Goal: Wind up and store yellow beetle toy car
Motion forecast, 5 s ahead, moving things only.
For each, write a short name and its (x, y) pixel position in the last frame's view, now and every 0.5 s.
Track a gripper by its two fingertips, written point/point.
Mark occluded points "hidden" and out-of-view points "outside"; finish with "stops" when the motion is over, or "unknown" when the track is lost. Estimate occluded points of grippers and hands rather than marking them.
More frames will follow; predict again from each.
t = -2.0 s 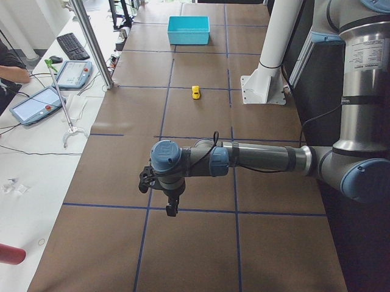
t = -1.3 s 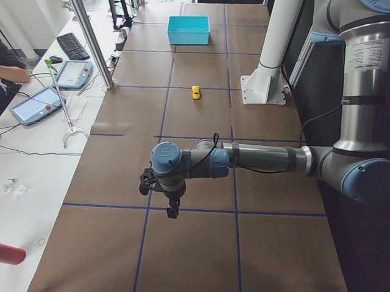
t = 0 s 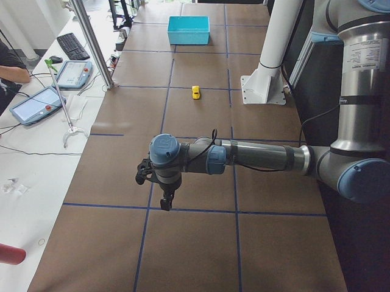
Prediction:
robot's left gripper: (169, 206)/(176, 184) (156, 165)/(170, 150) (159, 116)/(175, 110) (173, 91)/(188, 87) (180, 80)/(195, 77) (178, 79)/(193, 78) (185, 81)/(199, 80) (189, 83)/(202, 81) (189, 85)/(203, 84) (191, 86)/(205, 86) (190, 87)/(203, 88)

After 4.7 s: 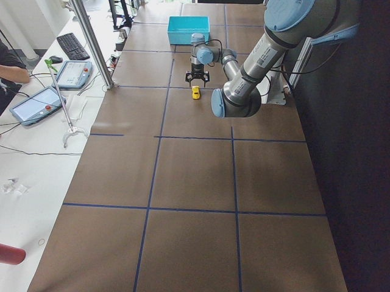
yellow beetle toy car: (196, 92) (196, 92) (196, 92) (196, 92) (197, 88) (198, 84) (198, 83) (198, 84) (198, 85) (199, 86) (199, 88)
robot's left gripper: (191, 87)/(204, 87) (190, 88)/(203, 88) (190, 88)/(203, 88) (190, 89)/(202, 89) (193, 89)/(200, 89) (193, 82)/(201, 83) (196, 75)/(203, 76) (196, 78)/(203, 79) (196, 80)/(203, 80) (196, 81)/(203, 81) (197, 84)/(204, 84)

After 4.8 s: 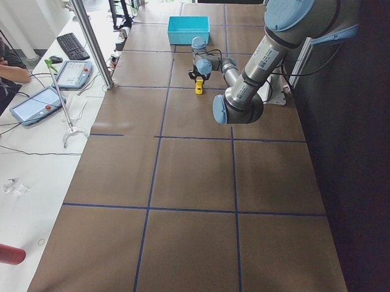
yellow beetle toy car: (199, 86) (199, 91) (199, 95) (199, 100) (201, 82) (204, 65) (206, 47) stops
robot's left gripper: (196, 83)/(203, 83) (197, 87)/(204, 87) (196, 91)/(204, 91) (197, 95)/(204, 96) (196, 99)/(204, 99) (191, 103)/(205, 105) (187, 118)/(202, 118) (186, 138)/(202, 135) (180, 155)/(196, 148) (178, 179)/(192, 166) (186, 200)/(192, 179)
robot's right gripper: outside outside outside outside outside outside outside outside outside outside (207, 9)/(199, 7)

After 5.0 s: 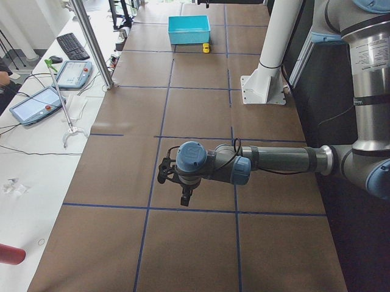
yellow beetle toy car: (206, 47) (206, 47) (206, 47) (206, 47) (207, 47) (207, 47) (207, 47) (207, 47) (207, 44) (206, 40) (206, 36)
robot's left gripper: (186, 200)/(192, 179) (189, 204)/(189, 182) (189, 205)/(193, 183) (189, 208)/(194, 186) (190, 209)/(195, 187) (193, 212)/(197, 190) (193, 216)/(197, 194) (193, 217)/(197, 195) (194, 218)/(197, 196) (195, 224)/(197, 201) (194, 223)/(195, 200)
robot's right gripper: (207, 9)/(199, 7) (212, 21)/(201, 20) (212, 34)/(200, 32) (212, 42)/(201, 41) (215, 46)/(204, 46) (216, 47)/(205, 47) (215, 46)/(204, 47) (213, 46)/(202, 46) (212, 49)/(203, 49) (211, 48)/(205, 48) (209, 38)/(204, 38)

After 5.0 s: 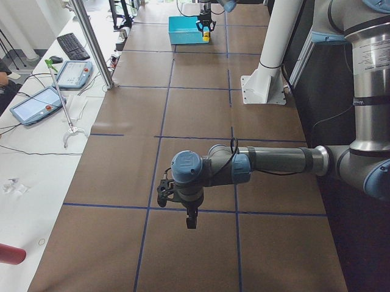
yellow beetle toy car: (206, 36) (201, 29) (196, 21) (193, 18) (192, 22) (192, 27) (191, 29) hidden hidden hidden hidden
robot's left gripper: (194, 223)/(195, 200) (193, 221)/(192, 198) (193, 222)/(192, 199) (193, 223)/(193, 200) (193, 221)/(192, 198) (193, 220)/(192, 197) (196, 219)/(195, 195) (203, 222)/(201, 198) stops
robot's right gripper: (209, 38)/(204, 38) (199, 22)/(193, 23) (196, 16)/(190, 16) (196, 22)/(191, 22) (197, 30)/(192, 30) (195, 33)/(190, 33) (193, 34)/(188, 34) (194, 33)/(186, 34) (191, 23)/(180, 23) (189, 6)/(180, 4) (189, 3)/outside

